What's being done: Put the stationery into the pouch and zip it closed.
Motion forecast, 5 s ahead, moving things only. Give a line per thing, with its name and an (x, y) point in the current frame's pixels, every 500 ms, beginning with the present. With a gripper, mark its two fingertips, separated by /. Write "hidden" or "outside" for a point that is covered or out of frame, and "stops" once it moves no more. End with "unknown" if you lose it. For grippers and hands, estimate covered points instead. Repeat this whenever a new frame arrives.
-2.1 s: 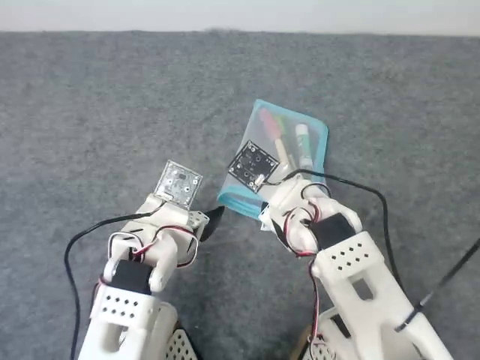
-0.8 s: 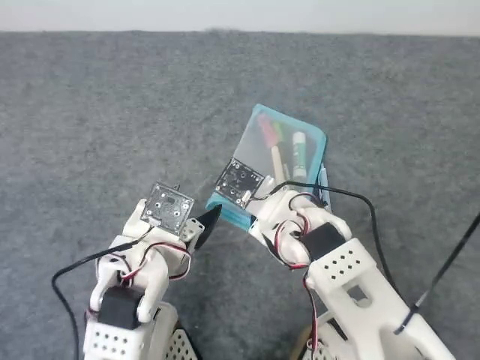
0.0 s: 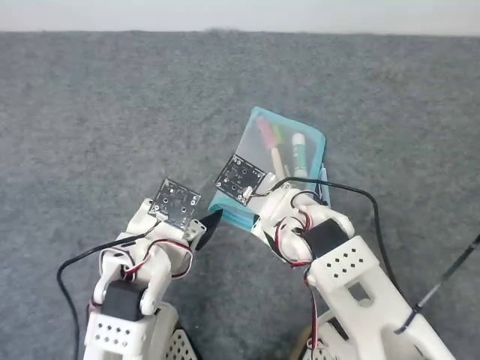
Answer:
blue mesh zipper pouch: (270, 173) (259, 189) (245, 184) (226, 174) (213, 171) stops
light blue pen: (327, 204) (327, 204) (327, 204) (327, 204) (327, 204) hidden hidden hidden (321, 204) (290, 228) (263, 241)
pink-capped marker: (276, 159) (265, 176) (250, 173) (227, 163) (212, 163) stops
green pen: (283, 155) (273, 173) (258, 168) (240, 159) (226, 159) stops
green and white glue stick: (299, 156) (290, 175) (274, 168) (250, 152) (233, 147) stops
left gripper: (182, 193)/(223, 209) (187, 196)/(217, 210) (189, 199)/(203, 205) (180, 197)/(187, 199) (168, 194)/(173, 195) (164, 193)/(169, 194) stops
right gripper: (256, 202)/(259, 199) (244, 227)/(247, 223) (247, 222)/(251, 218) (253, 202)/(264, 193) (292, 188)/(313, 179) (319, 194)/(334, 189) (322, 197)/(331, 195) (326, 195)/(333, 193) (317, 200)/(323, 198) (282, 226)/(286, 222) (250, 238)/(254, 233)

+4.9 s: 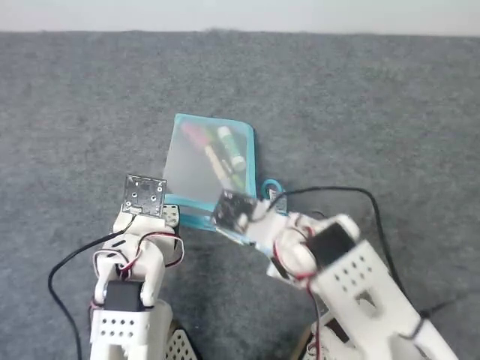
blue mesh zipper pouch: (210, 172) (211, 171) (199, 159) (201, 161) (199, 162) (199, 162) (199, 161) (199, 160) (199, 158) (197, 158) (193, 155)
light blue pen: (269, 249) (239, 208) (227, 182) (221, 187) (222, 189) (222, 189) (220, 186) (217, 183) (215, 180) hidden (202, 162)
pink-capped marker: (215, 163) (215, 163) (203, 148) hidden (203, 150) (203, 150) (202, 150) (201, 149) (200, 148) (198, 147) (193, 146)
green pen: (225, 161) hidden hidden hidden (213, 145) (213, 145) (211, 144) (209, 143) (207, 142) (205, 141) (199, 139)
green and white glue stick: (232, 148) (232, 148) hidden hidden (215, 133) (215, 133) (214, 132) (213, 131) (211, 130) (209, 130) (202, 126)
right gripper: (256, 247)/(259, 241) (229, 203)/(233, 199) (218, 177)/(223, 173) (197, 178)/(215, 165) (233, 178)/(246, 169) (240, 209)/(247, 203) (234, 205)/(240, 199) (228, 200)/(233, 195) (222, 195)/(227, 191) (218, 192)/(223, 187) (222, 184)/(227, 179)

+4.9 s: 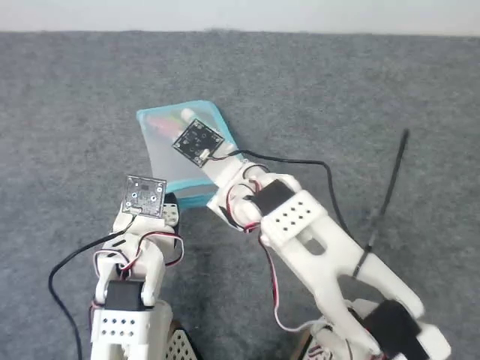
blue mesh zipper pouch: (192, 155) (196, 156) (196, 156) (196, 156) (200, 157) (206, 160) (204, 161) (201, 160) (201, 158) (204, 159) (213, 162)
light blue pen: (201, 162) (204, 163) (204, 163) (204, 163) (206, 164) (210, 167) (208, 167) (205, 164) (206, 163) (209, 164) (216, 168)
pink-capped marker: (192, 146) (198, 148) (198, 148) (198, 148) (202, 149) (209, 151) (207, 148) (202, 146) (202, 146) (207, 148) (220, 154)
green pen: (198, 139) (203, 140) (203, 140) (203, 140) (207, 141) (215, 144) (213, 141) (208, 137) (208, 138) (213, 140) (228, 148)
green and white glue stick: (201, 126) (205, 127) (205, 127) (205, 127) (210, 128) (221, 132) (219, 131) (216, 129) (215, 128) (220, 130) (237, 137)
right gripper: (215, 182)/(220, 177) (251, 193)/(257, 189) (260, 194)/(271, 188) (272, 203)/(280, 198) (286, 201)/(292, 197) (279, 200)/(285, 196) (233, 202)/(238, 198) (235, 214)/(240, 210) (245, 205)/(251, 200) (245, 202)/(249, 198) (241, 206)/(245, 201)

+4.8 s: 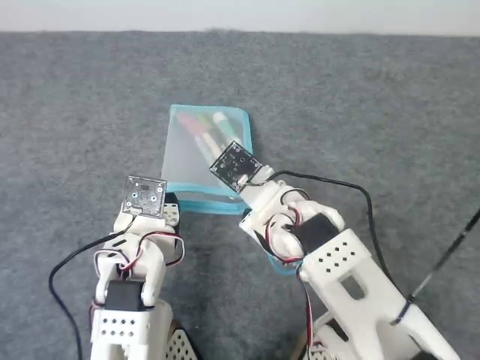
blue mesh zipper pouch: (209, 159) (220, 167) (230, 173) (232, 175) (230, 175) (227, 173) (223, 171) (220, 169) (217, 166) (224, 156) (231, 146)
light blue pen: (212, 166) (222, 170) (230, 174) (226, 172) (223, 169) (219, 166) (215, 163) (214, 161) (214, 160) hidden hidden
pink-capped marker: (215, 150) (229, 160) (241, 168) (240, 169) (237, 168) (232, 165) (227, 163) (226, 161) (224, 159) (234, 152) (244, 144)
green pen: (221, 143) (240, 155) (256, 164) (258, 167) (256, 167) (250, 164) (243, 160) (241, 159) (240, 157) (246, 150) (252, 142)
green and white glue stick: (229, 133) (250, 144) (267, 154) (269, 158) (266, 157) (259, 153) (253, 149) (250, 147) (248, 146) (254, 140) (261, 134)
left gripper: (166, 191)/(170, 192) (169, 191)/(173, 192) (171, 191)/(176, 193) (172, 192)/(176, 194) (171, 193)/(176, 195) (171, 194)/(175, 195) (170, 194)/(175, 196) (169, 194)/(173, 195) (167, 193)/(172, 194) (181, 196)/(201, 203) (195, 200)/(229, 211)
right gripper: (245, 198)/(249, 193) (235, 217)/(238, 212) (224, 235)/(227, 228) (214, 251)/(217, 233) (214, 254)/(222, 230) (222, 248)/(237, 221) (229, 241)/(251, 211) (229, 238)/(246, 204) (227, 236)/(235, 196) (234, 214)/(241, 189) (242, 192)/(247, 182)

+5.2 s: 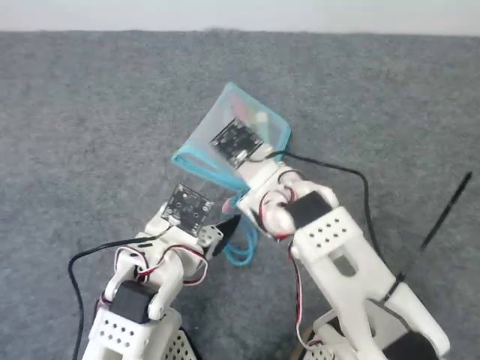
blue mesh zipper pouch: (233, 142) (235, 146) (237, 148) (240, 146) (240, 148) (235, 154) (234, 158) (248, 150) (261, 147) (269, 153) (272, 156)
light blue pen: hidden hidden (231, 139) (236, 139) (237, 143) (233, 151) (231, 155) (244, 149) (255, 146) (264, 151) (265, 152)
pink-capped marker: (248, 141) (247, 141) (247, 141) (249, 141) (248, 143) (245, 150) (244, 153) (255, 146) (266, 140) (276, 144) (278, 147)
green pen: (255, 139) (255, 141) (256, 142) (259, 141) (259, 143) (256, 150) (254, 153) (265, 143) (275, 137) (283, 140) (285, 142)
green and white glue stick: (263, 132) (263, 134) (265, 136) (269, 136) (269, 138) (265, 144) (265, 147) (271, 133) (279, 127) (289, 134) (291, 135)
left gripper: (201, 201)/(241, 214) (204, 204)/(226, 212) (207, 206)/(222, 214) (208, 207)/(236, 222) (206, 206)/(235, 222) (197, 203)/(211, 210) (184, 197)/(189, 199) (173, 193)/(178, 194) (187, 196)/(196, 201) (209, 207)/(229, 219) (187, 203)/(222, 224)
right gripper: (245, 184)/(250, 179) (251, 187)/(255, 183) (256, 189)/(260, 185) (259, 189)/(263, 185) (259, 192)/(263, 188) (253, 200)/(258, 196) (251, 205)/(255, 201) (278, 191)/(283, 187) (291, 184)/(295, 181) (287, 191)/(291, 188) (287, 194)/(291, 190)

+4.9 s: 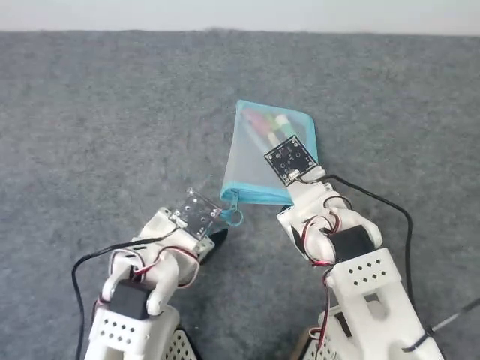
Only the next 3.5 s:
blue mesh zipper pouch: (271, 155) (276, 163) (272, 179) stops
light blue pen: (265, 151) (268, 156) (265, 168) stops
pink-capped marker: (277, 146) (281, 151) (277, 165) (277, 166) (277, 170) (277, 173) stops
green pen: (284, 141) (289, 147) (286, 162) stops
green and white glue stick: (290, 134) (295, 139) (293, 148) stops
left gripper: (198, 205)/(228, 229) (145, 195)/(197, 205) (156, 180)/(203, 191) (159, 176)/(207, 182) (158, 176)/(206, 185) (159, 198)/(209, 211) (158, 213)/(208, 228) (158, 216)/(207, 231)
right gripper: (287, 192)/(292, 188) (285, 202)/(290, 199) (280, 213)/(293, 199) (286, 223)/(313, 187) (307, 225)/(319, 214) (316, 236)/(323, 232) (324, 241)/(329, 238) (328, 241)/(334, 238)

